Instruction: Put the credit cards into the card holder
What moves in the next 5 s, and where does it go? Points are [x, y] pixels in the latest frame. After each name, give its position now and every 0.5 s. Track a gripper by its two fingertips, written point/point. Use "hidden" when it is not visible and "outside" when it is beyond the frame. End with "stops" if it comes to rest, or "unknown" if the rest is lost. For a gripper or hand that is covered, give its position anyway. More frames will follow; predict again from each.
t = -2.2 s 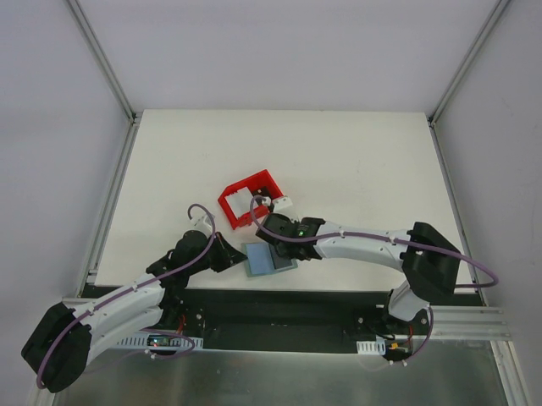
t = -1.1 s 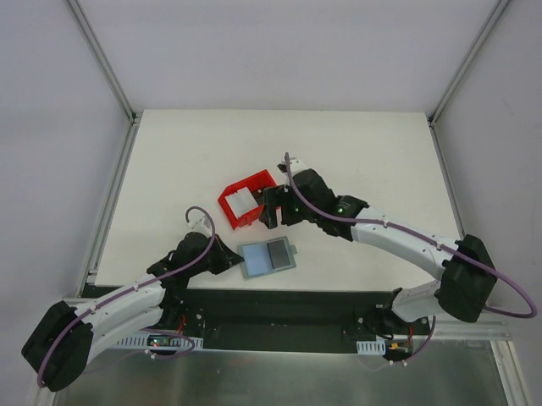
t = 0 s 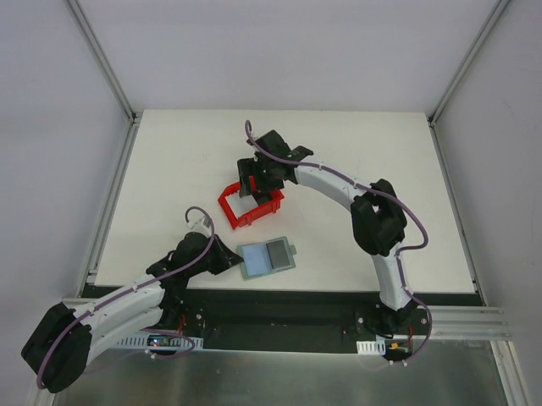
black credit card: hidden hidden hidden hidden [257, 194] [257, 193] [256, 188] [262, 187] [269, 235] [265, 252] [267, 254]
robot's right gripper: [242, 195]/[263, 191] [239, 202]/[258, 198] [244, 202]/[257, 200] [246, 201]/[255, 200] [246, 198]/[253, 197] [252, 197]/[253, 196] [259, 187]/[259, 187] [270, 184]/[270, 184] [276, 240]/[276, 240] [270, 252]/[270, 252] [273, 253]/[273, 253]

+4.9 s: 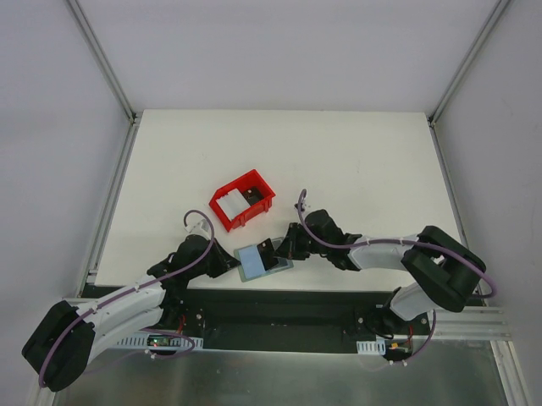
black credit card: [267, 254] [267, 255] [266, 255] [266, 255] [263, 256] [261, 258] [255, 260] stops
robot's right gripper: [273, 254]/[273, 254] [274, 257]/[274, 257] [273, 256]/[273, 256] [272, 254]/[272, 254] [268, 258]/[268, 258] [266, 254]/[274, 254] [257, 258]/[264, 257] [250, 259]/[256, 258] stops

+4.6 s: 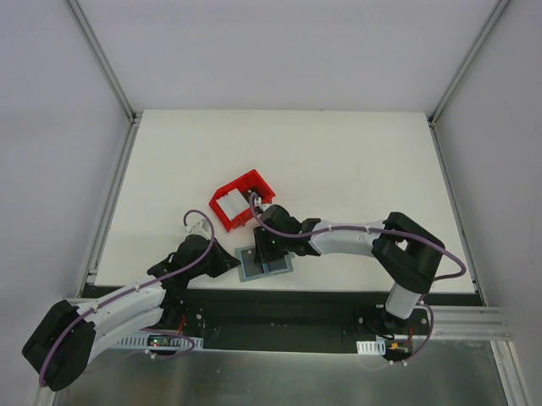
black credit card: [252, 262] [252, 261] [252, 261] [252, 261] [255, 261] [257, 261] [257, 261] [257, 260] [259, 260] [261, 260] [264, 259]
robot's right gripper: [255, 261]/[260, 259] [251, 260]/[260, 257] [255, 246]/[268, 242] [258, 254]/[271, 250] [249, 255]/[262, 250] [248, 260]/[262, 254] [248, 261]/[262, 256] [249, 259]/[261, 253] [248, 260]/[261, 254] [251, 260]/[263, 255] [256, 259]/[267, 253]

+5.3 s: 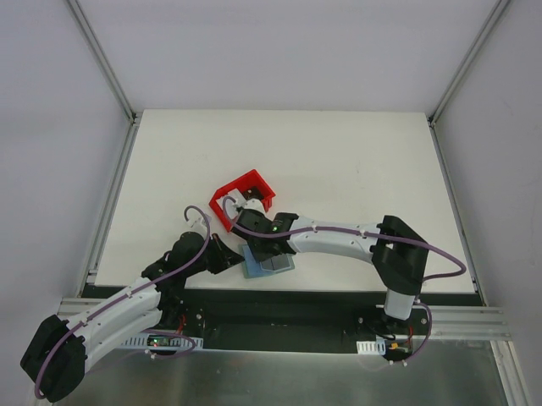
black credit card: [266, 258] [264, 258] [263, 259] [261, 260] [262, 259] [264, 259] [266, 257] [268, 256] [270, 256] [273, 253] [276, 254]
robot's right gripper: [259, 254]/[264, 252] [265, 250]/[267, 249] [261, 252]/[271, 248] [249, 261]/[262, 255] [250, 261]/[261, 255] [257, 258]/[264, 253] [261, 255]/[262, 255] [261, 252]/[261, 252] [266, 252]/[266, 252] [274, 249]/[274, 249] [283, 253]/[290, 251]

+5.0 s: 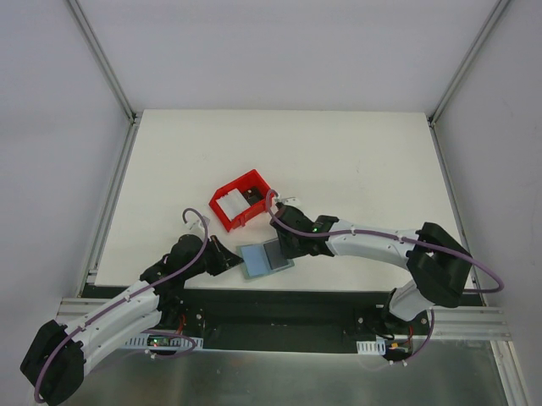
red plastic bin: [242, 200] [242, 200] [242, 200] [242, 200] [242, 200] [242, 200] [252, 200] [258, 202] stops
robot's right gripper: [283, 253]/[290, 251] [266, 260]/[276, 256] [249, 253]/[267, 248] [256, 233]/[276, 229] [249, 209]/[269, 205] [240, 194]/[258, 190] [253, 201]/[270, 197] [252, 196]/[270, 193] [247, 200]/[265, 197] [246, 199]/[261, 197] [248, 198]/[260, 197]

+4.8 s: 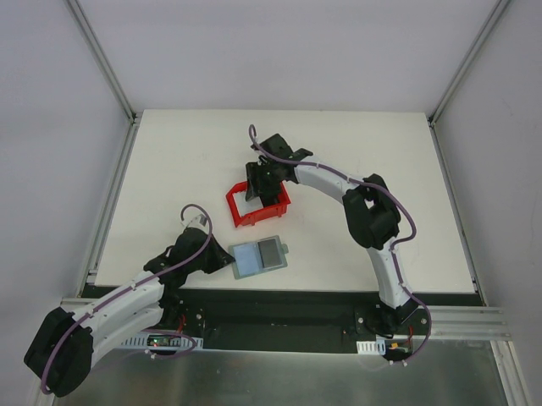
black credit card: hidden hidden hidden [263, 191] [262, 208] [262, 230] [262, 251] [264, 252] [262, 252] [262, 254] [259, 256]
robot's right gripper: [248, 199]/[260, 197] [249, 197]/[259, 196] [254, 195]/[258, 194] [262, 189]/[262, 189] [272, 187]/[272, 187] [264, 244]/[264, 244] [263, 247]/[263, 247] [266, 246]/[266, 246] [263, 247]/[263, 247] stops

